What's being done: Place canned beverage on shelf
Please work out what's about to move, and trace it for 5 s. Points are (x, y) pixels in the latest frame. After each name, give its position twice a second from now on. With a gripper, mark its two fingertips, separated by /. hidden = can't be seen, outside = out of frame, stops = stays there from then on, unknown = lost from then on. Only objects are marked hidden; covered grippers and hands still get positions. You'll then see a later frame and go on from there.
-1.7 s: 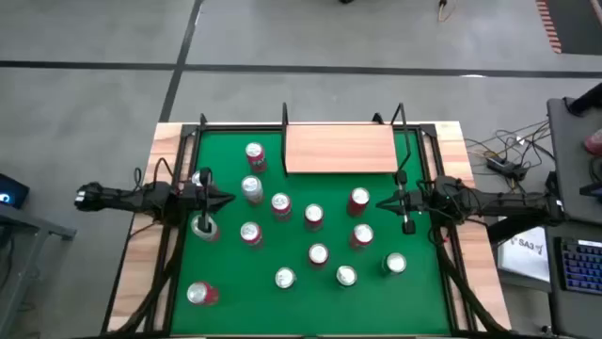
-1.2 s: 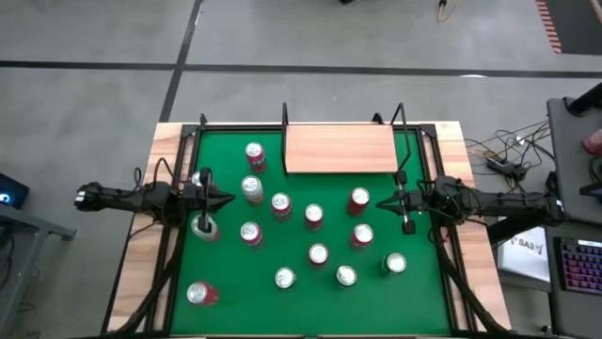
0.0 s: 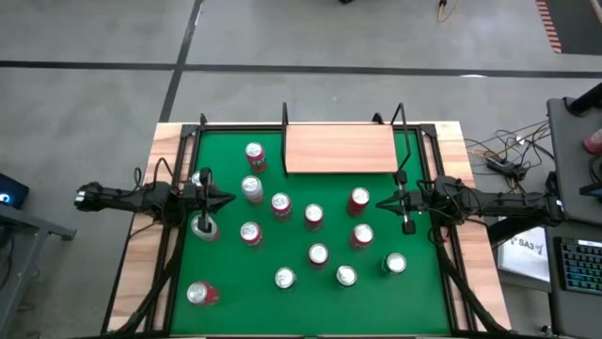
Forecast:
robot's left gripper: (236, 198)/(236, 198) (236, 198)/(236, 198) (229, 191)/(229, 191) (224, 187)/(224, 187) (246, 202)/(246, 202) (246, 189)/(246, 189) (247, 191)/(247, 191) (251, 190)/(251, 190) (250, 188)/(250, 188) (250, 182)/(250, 182) (251, 180)/(251, 180)
robot's right gripper: (372, 209)/(372, 209) (372, 209)/(372, 208) (373, 195)/(373, 195) (360, 182)/(360, 182) (351, 176)/(351, 176) (347, 188)/(347, 188) (336, 188)/(336, 188) (329, 194)/(329, 194) (335, 191)/(335, 191) (369, 195)/(369, 195) (367, 200)/(370, 199)

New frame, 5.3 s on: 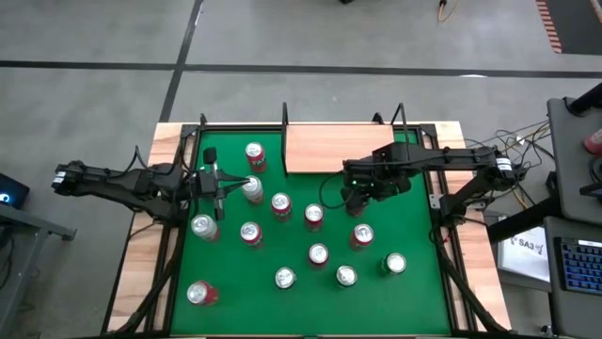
red beverage can: (357, 202) (357, 202) (357, 202) (357, 202) (357, 202) (351, 197) (338, 178) (334, 161) (337, 157) (340, 153) (338, 152)
robot's right gripper: (361, 203)/(375, 198) (351, 198)/(373, 191) (350, 195)/(371, 188) (349, 201)/(369, 192) (351, 203)/(368, 195) (346, 199)/(362, 192) (333, 174)/(348, 168) (336, 158)/(349, 148) (338, 157)/(346, 143) stops

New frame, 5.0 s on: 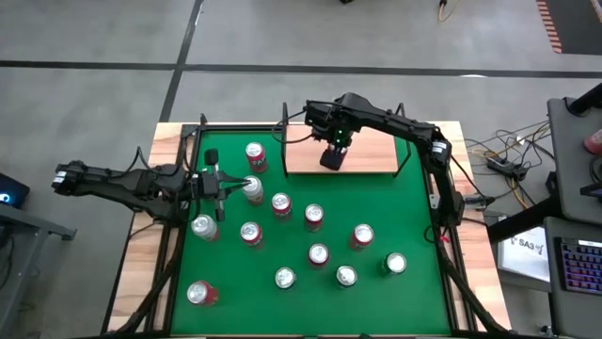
robot's right gripper: (335, 157)/(341, 142) (337, 158)/(343, 143) (334, 158)/(342, 141) (333, 155)/(343, 138) (332, 154)/(341, 137) (332, 153)/(342, 136) (326, 145)/(337, 129) (325, 145)/(334, 129) (346, 132)/(350, 125) (357, 141)/(357, 140) (350, 153)/(350, 153)

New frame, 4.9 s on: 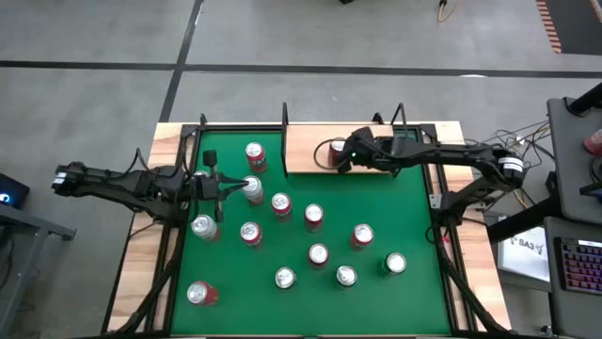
red beverage can: (338, 153) (331, 151) (326, 151) (323, 152) (322, 153) (322, 152) (320, 150) (319, 148) stops
robot's right gripper: (353, 151)/(353, 151) (347, 149)/(347, 149) (338, 138)/(338, 138) (334, 136)/(334, 136) (331, 153)/(331, 153) (330, 162)/(330, 162) (327, 153)/(328, 153) (329, 150)/(329, 150) (326, 157)/(326, 157) (323, 156)/(323, 156) (323, 150)/(323, 150)

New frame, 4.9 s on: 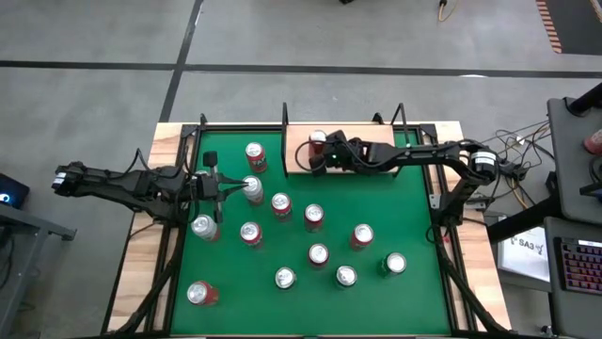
red beverage can: (318, 144) (317, 142) (316, 140) (314, 138) (312, 137) (309, 138) (306, 138) (305, 138) (304, 136) stops
robot's right gripper: (323, 152)/(323, 151) (323, 149)/(324, 148) (326, 141)/(326, 141) (323, 139)/(323, 139) (326, 135)/(326, 135) (318, 135)/(319, 135) (316, 134)/(316, 134) (311, 145)/(311, 145) (308, 139)/(308, 138) (304, 135)/(304, 134) (303, 137)/(303, 137)

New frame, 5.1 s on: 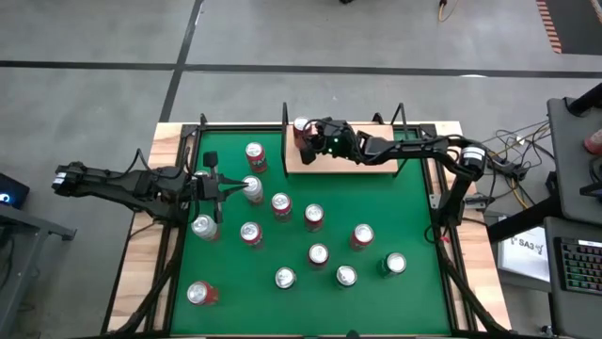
robot's right gripper: (303, 137)/(303, 137) (307, 131)/(307, 131) (306, 136)/(306, 136) (304, 135)/(304, 135) (306, 133)/(306, 133) (314, 131)/(314, 130) (311, 128)/(311, 128) (310, 132)/(310, 131) (305, 129)/(305, 129) (313, 129)/(314, 129) (309, 124)/(309, 123)

